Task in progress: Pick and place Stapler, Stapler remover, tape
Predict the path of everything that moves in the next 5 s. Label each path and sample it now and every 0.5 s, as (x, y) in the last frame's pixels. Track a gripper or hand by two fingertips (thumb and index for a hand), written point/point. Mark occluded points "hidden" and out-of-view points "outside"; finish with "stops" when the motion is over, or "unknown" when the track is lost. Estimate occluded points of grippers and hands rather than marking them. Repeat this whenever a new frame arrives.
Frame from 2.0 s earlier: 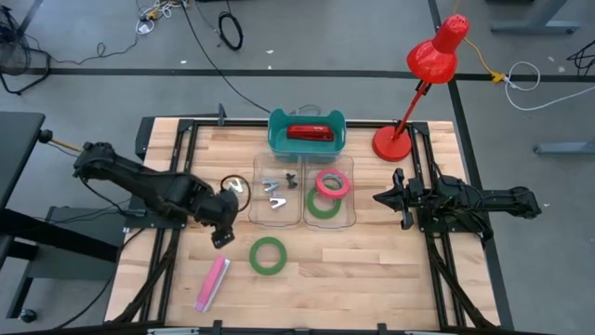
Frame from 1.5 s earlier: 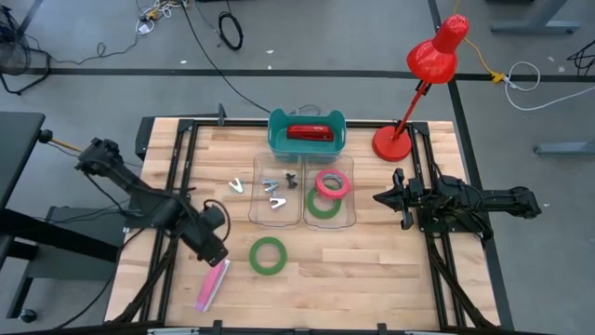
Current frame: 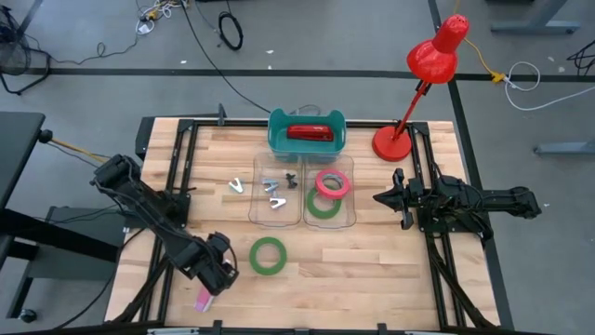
pink stapler: (212, 284) (212, 284) (211, 283) (214, 274) (225, 253) (237, 229) (250, 197) (263, 165) (274, 144) (285, 123) (295, 118)
robot's left gripper: (211, 264)/(225, 274) (209, 265)/(222, 274) (215, 269)/(221, 275) (217, 270)/(223, 275) (224, 252)/(230, 258) (246, 215)/(251, 223) (257, 183)/(261, 191) (269, 150)/(271, 159) (271, 126)/(274, 134) (279, 97)/(282, 105) (301, 105)/(303, 113)

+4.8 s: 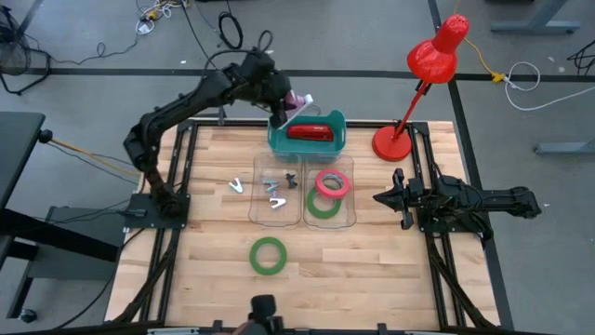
pink stapler: (291, 111) (300, 128) (301, 137) (299, 138) (298, 138) (297, 138) (297, 142) stops
human hand: (255, 333)/(249, 323) (272, 331)/(275, 317) (278, 330)/(282, 315) (280, 328)/(283, 313) (280, 328)/(283, 312) (280, 328)/(283, 311) (280, 328)/(282, 308) (274, 330)/(274, 309) (266, 332)/(265, 313) outside outside
robot's left gripper: (293, 98)/(295, 106) (308, 118)/(308, 126) (308, 131)/(308, 138) (308, 133)/(307, 140) (306, 131)/(305, 139) (306, 131)/(305, 139) (307, 130)/(306, 140) (300, 131)/(299, 144) (295, 122)/(295, 135) (284, 115)/(286, 129) (264, 124)/(266, 138)

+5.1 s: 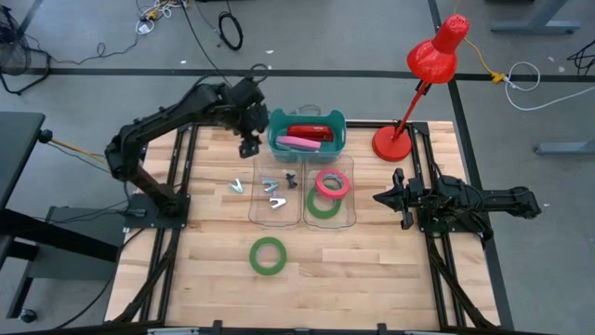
robot's left gripper: (259, 129)/(262, 142) (245, 151)/(246, 165) (232, 177)/(232, 189) (234, 184)/(230, 194) (235, 182)/(231, 189) (237, 184)/(234, 190) (235, 183)/(232, 189) (236, 183)/(232, 188) stops

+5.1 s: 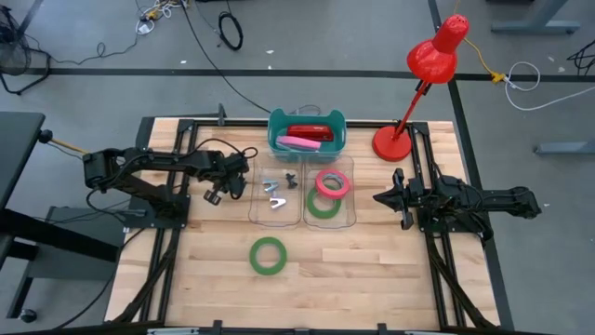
light blue staple remover: hidden hidden hidden hidden hidden (267, 160) (271, 173) (275, 185) (279, 190) (283, 195) (284, 196)
robot's left gripper: (235, 181)/(233, 184) (234, 183)/(233, 184) (234, 181)/(234, 181) (234, 169)/(234, 169) (239, 163)/(239, 163) (265, 159)/(265, 159) (273, 170)/(273, 170) (271, 181)/(271, 181) (281, 193)/(280, 193) (282, 193)/(281, 194) (283, 186)/(281, 195)

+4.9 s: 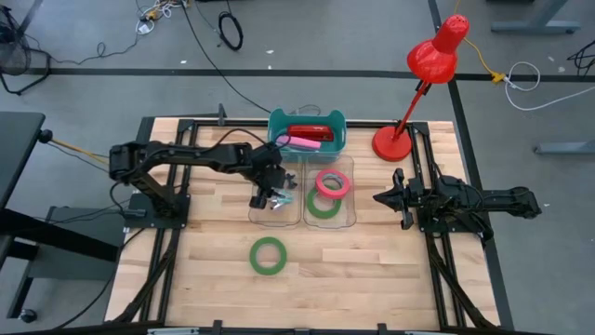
robot's left gripper: (283, 188)/(281, 196) (288, 180)/(284, 190) (280, 199)/(274, 210) (270, 237)/(262, 248) (269, 264)/(259, 277) (269, 263)/(258, 282) (267, 262)/(256, 280) (264, 263)/(253, 279) (261, 267)/(254, 277) stops

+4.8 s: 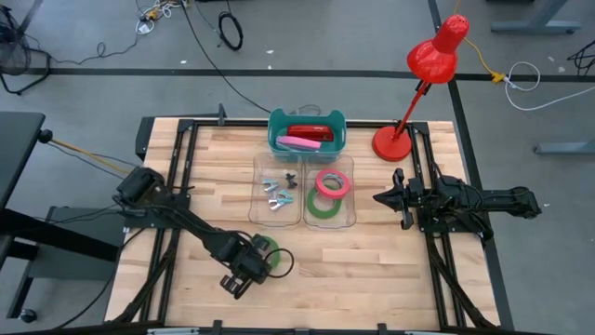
green tape roll: (263, 255) (270, 240) (277, 225) (284, 210) (301, 194) (319, 177) (324, 188) (326, 196) (326, 198) (327, 200) (329, 204)
robot's left gripper: (257, 267)/(252, 274) (259, 264)/(255, 271) (265, 248)/(262, 256) (279, 223)/(276, 230) (301, 206)/(299, 213) (319, 189)/(318, 197) (324, 196)/(323, 203) (325, 203)/(324, 210) (327, 197)/(323, 213) (327, 194)/(324, 212) (325, 190)/(323, 208)

